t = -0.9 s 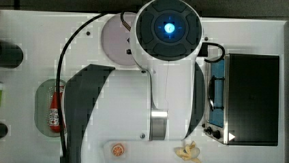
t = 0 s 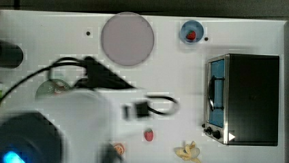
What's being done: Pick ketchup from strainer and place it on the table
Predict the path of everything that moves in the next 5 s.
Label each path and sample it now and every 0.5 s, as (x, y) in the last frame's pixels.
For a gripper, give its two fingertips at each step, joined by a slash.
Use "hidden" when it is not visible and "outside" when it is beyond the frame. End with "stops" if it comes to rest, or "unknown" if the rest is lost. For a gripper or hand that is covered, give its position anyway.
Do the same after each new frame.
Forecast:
red ketchup bottle: (58, 109) (58, 109) (58, 109) (58, 109) (58, 109) (61, 109) (64, 111) (54, 102) (98, 83) hidden hidden
robot gripper: (102, 146)/(63, 151) (72, 128)/(38, 130) (55, 115)/(26, 114) (60, 112)/(36, 110) (69, 112)/(47, 110) (70, 116)/(52, 113) (68, 120)/(56, 118) (59, 114)/(47, 112) (104, 92)/(91, 93) (167, 88)/(154, 89) (179, 91)/(167, 92)

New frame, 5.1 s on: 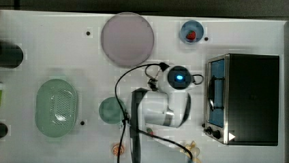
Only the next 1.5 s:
robot gripper: (177, 92)/(166, 92) (180, 86)/(163, 86) (183, 80)/(160, 80) (185, 74)/(157, 74)

